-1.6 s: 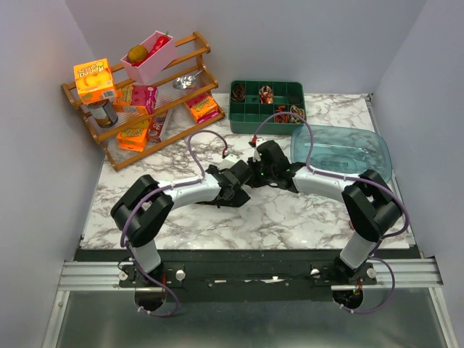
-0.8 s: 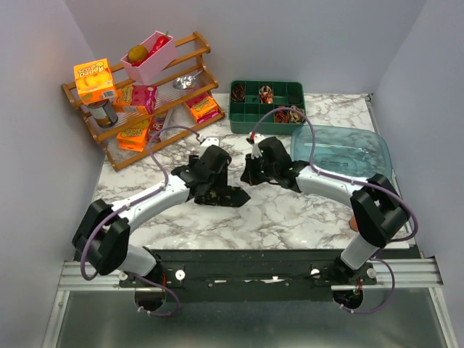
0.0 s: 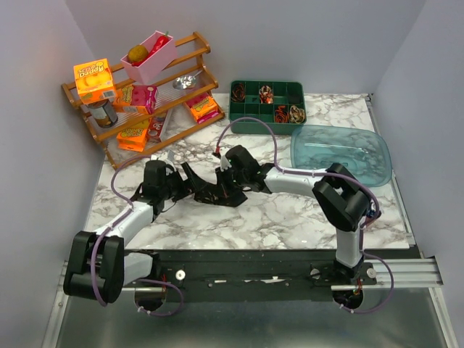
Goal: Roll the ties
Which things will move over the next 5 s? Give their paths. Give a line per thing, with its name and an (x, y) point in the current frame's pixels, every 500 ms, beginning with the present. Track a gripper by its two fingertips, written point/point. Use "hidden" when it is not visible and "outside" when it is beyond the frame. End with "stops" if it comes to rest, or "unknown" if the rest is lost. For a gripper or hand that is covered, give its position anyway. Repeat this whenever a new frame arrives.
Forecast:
dark patterned tie: (220, 195) (218, 193) (217, 190) (220, 187) (222, 187) (221, 187) stops
robot's left gripper: (191, 189)/(206, 182) (195, 193)/(208, 187) (201, 187)/(206, 185) (206, 179)/(212, 179) (203, 179)/(210, 179) (198, 178)/(205, 179) (203, 180)/(211, 184) (209, 184)/(224, 189) (215, 178)/(234, 182) (192, 177)/(212, 173) (206, 183)/(220, 177)
robot's right gripper: (215, 194)/(215, 194) (213, 194)/(213, 194) (214, 192)/(214, 192) (217, 193)/(217, 193) (221, 191)/(221, 191) (244, 183)/(244, 183) (250, 185)/(250, 185) (254, 186)/(254, 186) (249, 182)/(249, 182) (225, 163)/(225, 163) (224, 175)/(224, 175)

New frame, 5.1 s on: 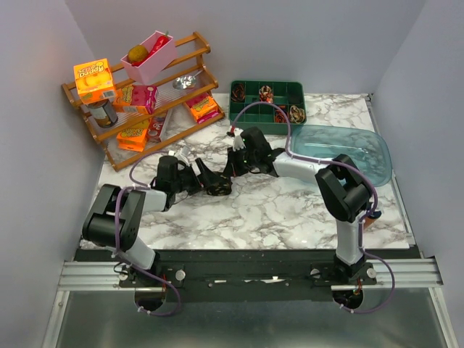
dark patterned tie: (219, 184) (221, 184) (223, 184) (223, 185) (223, 185) (225, 185) (228, 187) (229, 179) (229, 172) (230, 170) (233, 170)
robot's left gripper: (208, 184)/(221, 178) (213, 185)/(221, 180) (214, 185)/(221, 181) (215, 185)/(222, 182) (215, 184)/(223, 181) (220, 183)/(226, 180) (225, 184)/(228, 182) (226, 176)/(229, 176) (226, 165)/(228, 166) (227, 167)/(230, 168) (229, 168)/(231, 170)
robot's right gripper: (223, 174)/(223, 174) (223, 173)/(223, 173) (222, 169)/(237, 163) (223, 182)/(236, 179) (224, 184)/(233, 182) (225, 186)/(233, 184) (228, 187)/(240, 183) (236, 180)/(248, 172) (236, 176)/(244, 165) (236, 176)/(244, 163) (236, 182)/(240, 168)

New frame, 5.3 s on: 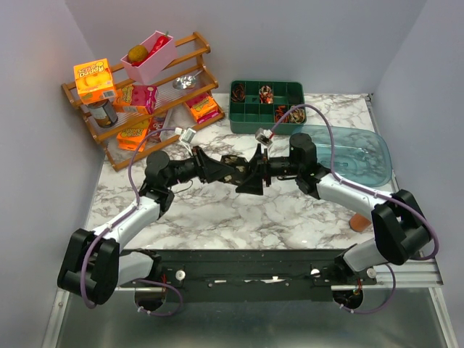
dark patterned tie: (235, 170) (238, 173) (238, 173) (236, 157) (240, 110) (250, 81) hidden hidden hidden (253, 110) (254, 114)
robot's left gripper: (231, 167)/(234, 168) (234, 170)/(238, 172) (234, 171)/(238, 174) (219, 161)/(234, 163) (185, 163)/(206, 158) (183, 169)/(205, 165) (185, 170)/(207, 166) (186, 170)/(208, 167) (190, 169)/(211, 166) stops
robot's right gripper: (237, 189)/(238, 176) (237, 188)/(237, 177) (237, 185)/(238, 180) (233, 173)/(235, 169) (241, 107)/(248, 106) (246, 93)/(253, 94) (248, 97)/(255, 98) (254, 105)/(261, 105) (254, 106)/(261, 106) (252, 111)/(259, 112) (250, 118)/(257, 120)

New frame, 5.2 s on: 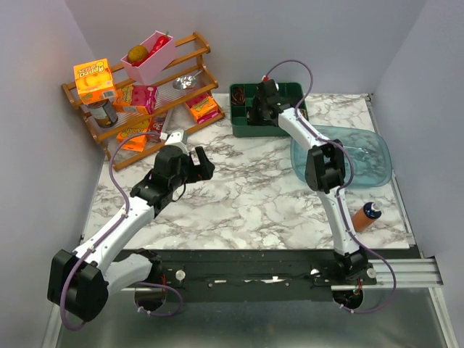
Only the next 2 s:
dark patterned tie: (254, 115) (256, 125) (258, 128) stops
robot's right gripper: (250, 122)/(257, 123) (251, 131)/(259, 131) (245, 127)/(265, 127) (257, 130)/(259, 130) (257, 130)/(269, 130)

